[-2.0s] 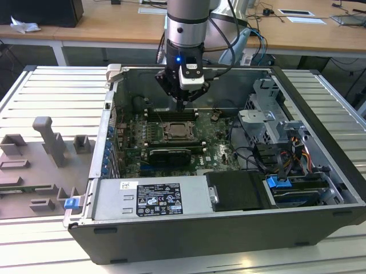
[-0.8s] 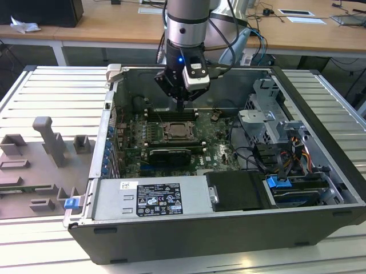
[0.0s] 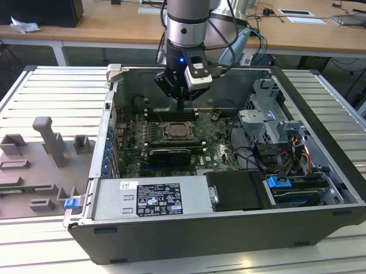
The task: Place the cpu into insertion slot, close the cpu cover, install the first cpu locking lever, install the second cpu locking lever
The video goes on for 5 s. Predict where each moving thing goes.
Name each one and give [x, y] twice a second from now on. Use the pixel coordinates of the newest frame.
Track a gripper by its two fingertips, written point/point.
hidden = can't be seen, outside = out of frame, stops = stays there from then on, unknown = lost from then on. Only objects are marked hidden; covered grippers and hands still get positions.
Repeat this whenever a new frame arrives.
gripper: [181, 111]/[180, 111] [181, 111]/[180, 111] [181, 111]/[180, 111] [180, 111]/[180, 111] [180, 111]/[180, 111] [180, 111]/[180, 111] [180, 111]/[180, 111] [180, 111]/[179, 111] [175, 111]/[175, 111] [172, 112]/[172, 112] [169, 113]/[169, 113]

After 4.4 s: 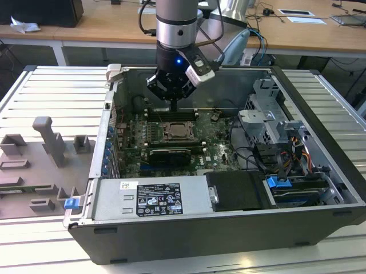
metal cpu locking lever: [158, 114] [158, 114] [158, 114] [158, 114] [159, 113] [160, 113] [162, 113] [163, 113] [167, 114] [170, 116] [174, 117]
gripper: [173, 112]/[173, 112] [170, 113]/[170, 113] [164, 112]/[164, 112] [156, 113]/[156, 113] [150, 113]/[149, 113] [150, 111]/[149, 111] [153, 110]/[153, 110] [161, 110]/[161, 110] [170, 110]/[170, 110] [172, 108]/[172, 108] [173, 110]/[173, 110]

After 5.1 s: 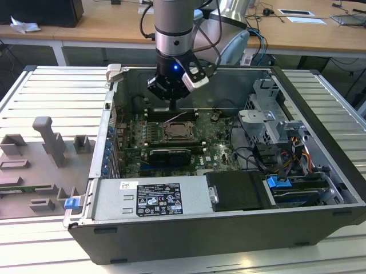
gripper: [174, 110]/[173, 110] [176, 114]/[175, 114] [177, 114]/[177, 114] [178, 115]/[178, 115] [179, 116]/[179, 116] [181, 116]/[180, 116] [182, 118]/[182, 118] [182, 119]/[182, 119] stops

